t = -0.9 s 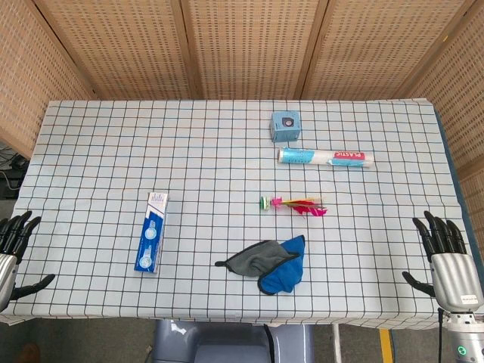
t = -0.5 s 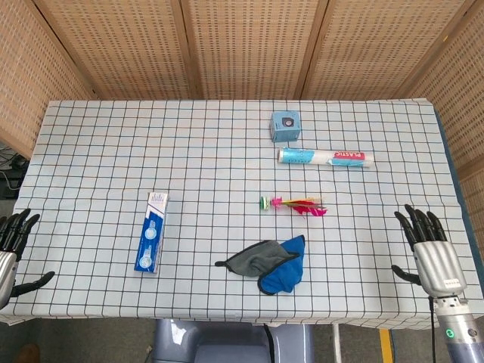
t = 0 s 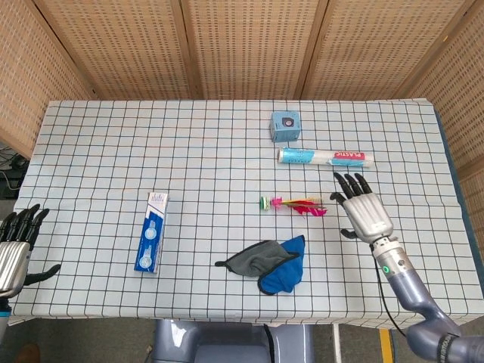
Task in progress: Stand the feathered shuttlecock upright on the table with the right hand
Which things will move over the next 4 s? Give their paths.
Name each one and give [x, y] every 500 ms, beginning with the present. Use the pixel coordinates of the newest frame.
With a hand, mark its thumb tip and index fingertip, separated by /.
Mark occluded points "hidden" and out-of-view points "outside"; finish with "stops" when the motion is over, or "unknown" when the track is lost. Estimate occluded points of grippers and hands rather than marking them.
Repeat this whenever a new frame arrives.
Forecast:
feathered shuttlecock: [293, 205] [293, 205] [293, 205] [295, 204] [333, 201] [316, 200] [317, 211] [321, 213] [321, 213]
right robot hand: [341, 231]/[331, 198] [317, 215]/[312, 199] [312, 211]/[308, 200] [314, 210]/[309, 199] [324, 201]/[317, 190] [322, 202]/[318, 193] [311, 217]/[306, 205] [325, 221]/[311, 183] [372, 228]/[361, 175]

